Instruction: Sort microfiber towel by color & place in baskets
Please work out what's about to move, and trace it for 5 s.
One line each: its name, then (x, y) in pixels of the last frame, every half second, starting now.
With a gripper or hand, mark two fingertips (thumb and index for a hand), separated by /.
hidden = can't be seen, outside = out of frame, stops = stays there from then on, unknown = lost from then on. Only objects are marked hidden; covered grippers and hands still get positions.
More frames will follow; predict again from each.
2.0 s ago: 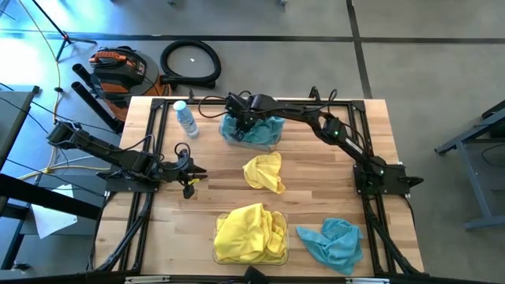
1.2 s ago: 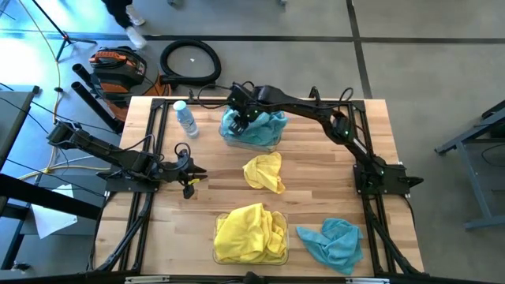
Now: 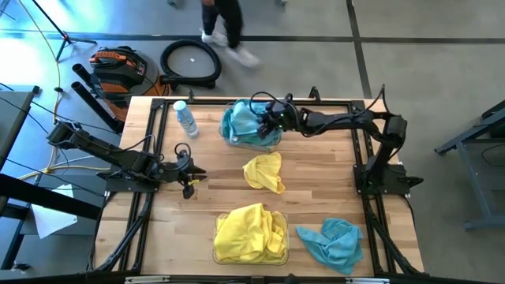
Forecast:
teal microfiber towel: (333, 245) (333, 245) (333, 245) (333, 245) (333, 245) (333, 245) (333, 245) (333, 245) (331, 243) (321, 211) (284, 153)
hand on the left: (211, 4)/(208, 6) (271, 34)/(266, 35) (331, 63)/(324, 65) (405, 110)/(399, 115) (483, 196)/(475, 201) (495, 255)/(488, 254) outside outside outside outside outside
robot's right gripper: (256, 121)/(260, 118) (257, 111)/(261, 108) (273, 116)/(277, 113) (305, 151)/(309, 147) (314, 181)/(317, 179) (326, 214)/(327, 214) (336, 239)/(336, 239) (333, 246)/(340, 241) (327, 247)/(337, 242) (325, 213)/(326, 212) (293, 156)/(293, 156)

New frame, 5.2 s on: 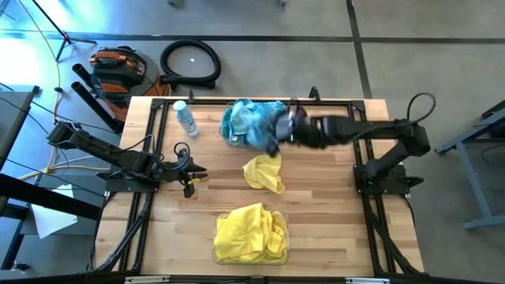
teal microfiber towel: (263, 129) (259, 127) (255, 126) (252, 126) (252, 126) (252, 126) (251, 126) (250, 127) (253, 126) stops
robot's right gripper: (270, 130)/(270, 130) (253, 115)/(253, 115) (254, 128)/(255, 128) (249, 129)/(253, 126) (250, 120)/(254, 117) (254, 121)/(259, 117) (240, 123)/(244, 119) (242, 139)/(246, 135) (245, 127)/(249, 123) (264, 133)/(269, 129) (300, 164)/(304, 160)

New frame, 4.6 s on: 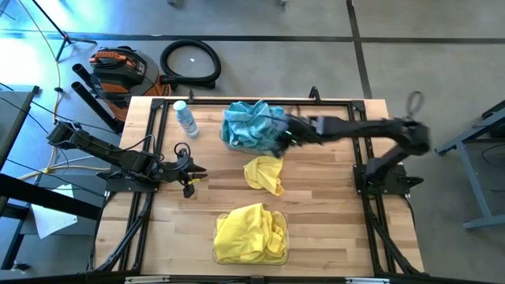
yellow microfiber towel: (265, 174) (265, 174) (265, 174) (265, 174) (265, 174) (266, 177) (262, 196) (258, 219) (255, 228) stops
robot's left gripper: (206, 171)/(207, 175) (212, 167)/(213, 171) (240, 165)/(241, 170) (263, 169)/(263, 173) (263, 177)/(263, 179) (261, 174)/(261, 174) (254, 192)/(254, 192) (252, 223)/(252, 223) (256, 228)/(256, 228) stops
robot's right gripper: (272, 140)/(277, 136) (303, 170)/(307, 166) (308, 177)/(311, 173) stops

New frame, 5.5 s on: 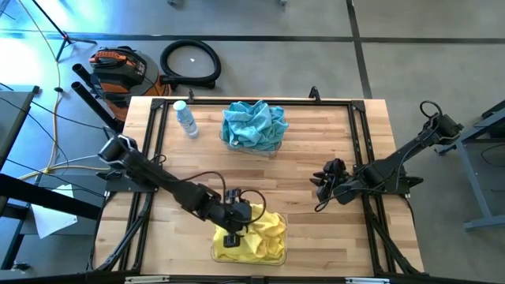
robot's left gripper: (249, 220)/(249, 224) (238, 204)/(238, 208) (224, 183)/(225, 187) (216, 167)/(216, 170) (207, 163)/(207, 163) (202, 160)/(202, 160) (199, 157)/(199, 157) stops
robot's right gripper: (310, 180)/(313, 175) (310, 180)/(313, 175) (310, 180)/(313, 175) (310, 179)/(313, 175) (310, 179)/(313, 175) (310, 179)/(313, 175) (310, 179)/(313, 175) (310, 177)/(313, 173) (308, 163)/(308, 162) (301, 159)/(301, 159) (308, 153)/(308, 153)

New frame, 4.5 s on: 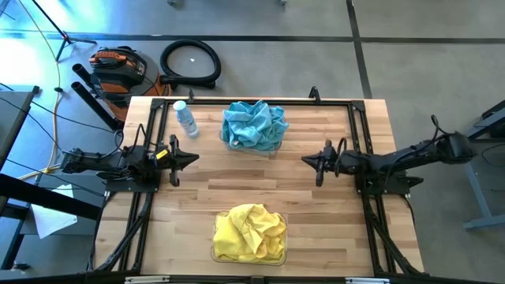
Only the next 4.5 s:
robot's right gripper: (301, 159)/(301, 159) (308, 153)/(308, 153) (316, 155)/(316, 155) stops

